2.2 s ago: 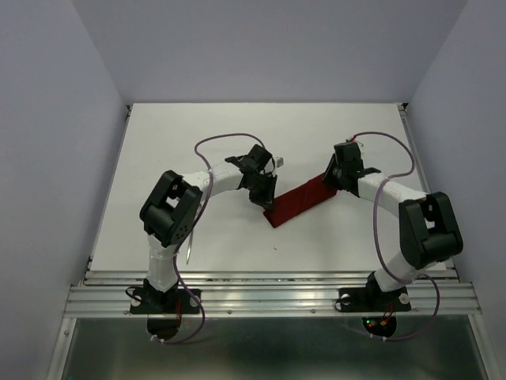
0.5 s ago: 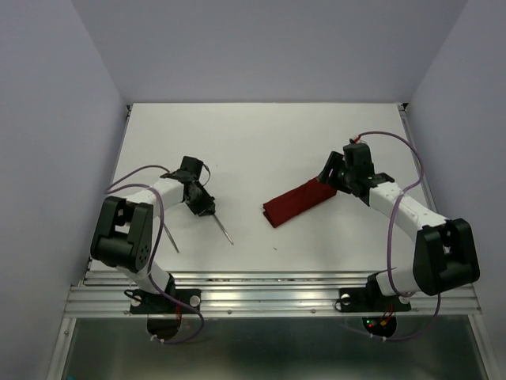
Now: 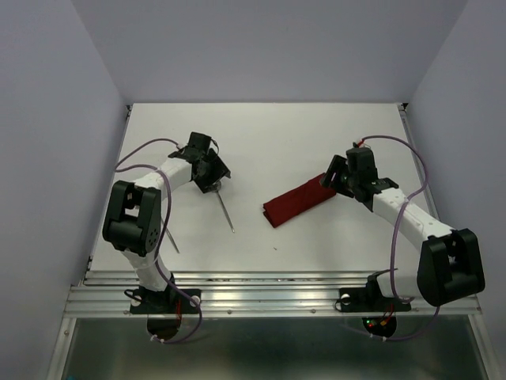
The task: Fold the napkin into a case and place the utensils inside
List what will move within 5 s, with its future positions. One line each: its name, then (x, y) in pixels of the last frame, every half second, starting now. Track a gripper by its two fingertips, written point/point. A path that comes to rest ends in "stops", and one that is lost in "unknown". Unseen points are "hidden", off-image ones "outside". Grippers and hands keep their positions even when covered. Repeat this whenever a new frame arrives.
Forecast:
silver spoon: (221, 203) (221, 203) (209, 210) (206, 211) (206, 211) (204, 205) (200, 196) (198, 196) (198, 196) (221, 189) (255, 185)
robot's left gripper: (216, 187)/(229, 177) (235, 182)/(250, 179) (204, 200)/(219, 194) (197, 207)/(213, 203) (222, 232)/(231, 232) (229, 221)/(237, 221) (217, 175)/(230, 175) (187, 188)/(208, 187) (192, 198)/(204, 197) (207, 197)/(207, 197) (257, 186)/(257, 186)
robot's right gripper: (322, 180)/(336, 186) (321, 182)/(336, 188) (321, 184)/(335, 190) (321, 184)/(335, 190) (320, 185)/(334, 190) (320, 185)/(334, 190) (321, 185)/(335, 191) (320, 188)/(334, 194) (319, 188)/(333, 194) (319, 190)/(333, 196) (332, 175)/(340, 181)

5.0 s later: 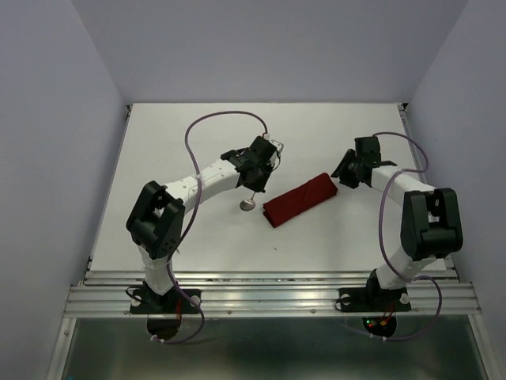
silver spoon: (257, 184) (262, 191) (268, 198) (272, 206) (277, 210) (282, 210) (287, 208) (292, 205) (294, 204) (296, 203) (300, 201)
robot's left gripper: (258, 187)/(258, 187) (263, 197)/(263, 197) (268, 202)/(268, 202) (272, 210)/(272, 210) (275, 219)/(275, 219) (283, 217)/(283, 217) (290, 213)/(290, 213) (293, 212)/(293, 212) (297, 210)/(297, 210) (298, 210)/(298, 210) (302, 208)/(302, 208)
robot's right gripper: (333, 175)/(340, 180) (327, 179)/(329, 180) (317, 166)/(319, 168) (336, 163)/(340, 165) (329, 169)/(332, 171) (322, 167)/(325, 169) (320, 167)/(323, 169) (318, 168)/(321, 170) stops

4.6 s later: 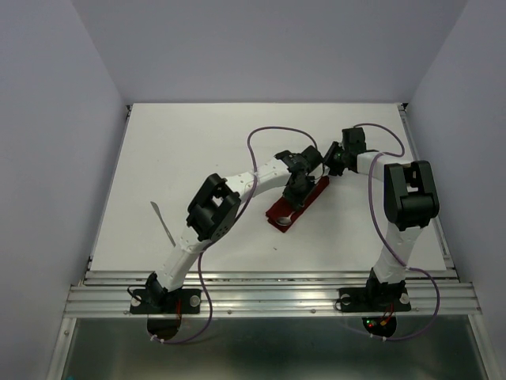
dark red folded napkin: (298, 199) (300, 200) (300, 201) (300, 202) (300, 202) (298, 200) (289, 196) (284, 195) stops
silver spoon: (296, 203) (300, 200) (300, 203) (300, 204) (300, 204) (299, 203) (293, 198) (289, 196) stops
robot's left gripper: (299, 210)/(299, 210) (302, 208)/(302, 208) (301, 208)/(304, 210) (296, 208)/(304, 212) (286, 205)/(286, 205) (256, 193)/(256, 193) (244, 183)/(244, 183) (264, 182)/(264, 182) (278, 191)/(278, 191) (277, 196)/(277, 196) (277, 196)/(277, 196)
robot's right gripper: (316, 168)/(319, 170) (315, 168)/(318, 170) (315, 168)/(317, 170) (320, 169)/(326, 174) (333, 166)/(341, 171) (328, 198)/(328, 198) (295, 169)/(296, 169) (305, 178)/(311, 179) (293, 195)/(299, 195) (290, 202)/(292, 202) (292, 200)/(293, 200)

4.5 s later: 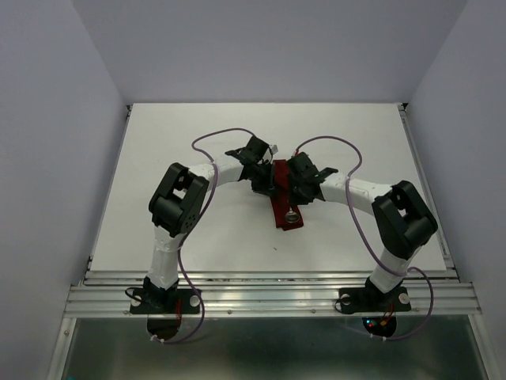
robot's right gripper: (290, 202)/(292, 202) (292, 200)/(293, 200) (292, 198)/(294, 198) (291, 200)/(293, 200) (292, 200)/(292, 200) (293, 199)/(293, 199) (294, 198)/(295, 198) (289, 193)/(299, 191) (293, 193)/(299, 193) (293, 201)/(296, 201) (293, 200)/(293, 200)

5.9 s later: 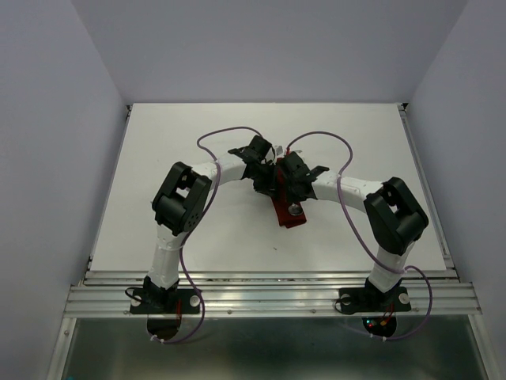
slim silver knife: hidden hidden hidden hidden (164, 226) (164, 226) (164, 226) (196, 207) (222, 195) (223, 194) (221, 198)
robot's left gripper: (279, 197)/(279, 197) (279, 197)/(279, 197) (279, 197)/(279, 197) (278, 197)/(278, 197) (262, 186)/(275, 187) (175, 204)/(189, 195) (161, 232)/(175, 217) (197, 210)/(206, 205) (220, 182)/(231, 178) (222, 163)/(233, 160) (205, 184)/(216, 180)
robot's right gripper: (291, 198)/(293, 198) (293, 198)/(293, 198) (294, 197)/(294, 197) (290, 193)/(300, 191) (308, 187)/(325, 188) (306, 186)/(325, 187) (302, 185)/(321, 186) (302, 185)/(321, 186) (299, 187)/(318, 188) (294, 190)/(312, 192) (288, 193)/(307, 193)

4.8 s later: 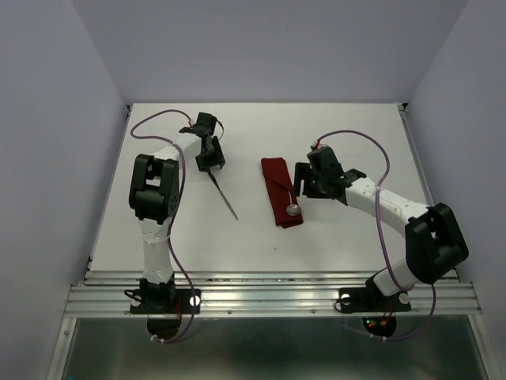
slim silver knife: (222, 195) (218, 203) (229, 205) (229, 200) (228, 197) (227, 197) (225, 197) (222, 196) stops
robot's left gripper: (211, 172)/(221, 168) (199, 201)/(210, 198) (204, 216)/(217, 212) (185, 201)/(197, 195) (186, 198)/(198, 192) (186, 198)/(198, 192) (168, 186)/(180, 178) (166, 189)/(177, 181) stops
robot's right gripper: (293, 191)/(311, 192) (275, 196)/(294, 196) (245, 205)/(263, 202) (225, 205)/(242, 200) (226, 205)/(242, 197) (225, 206)/(241, 198) (206, 203)/(222, 195) (215, 199)/(231, 190) (203, 173)/(220, 164) (216, 176)/(232, 167) (229, 186)/(245, 178)

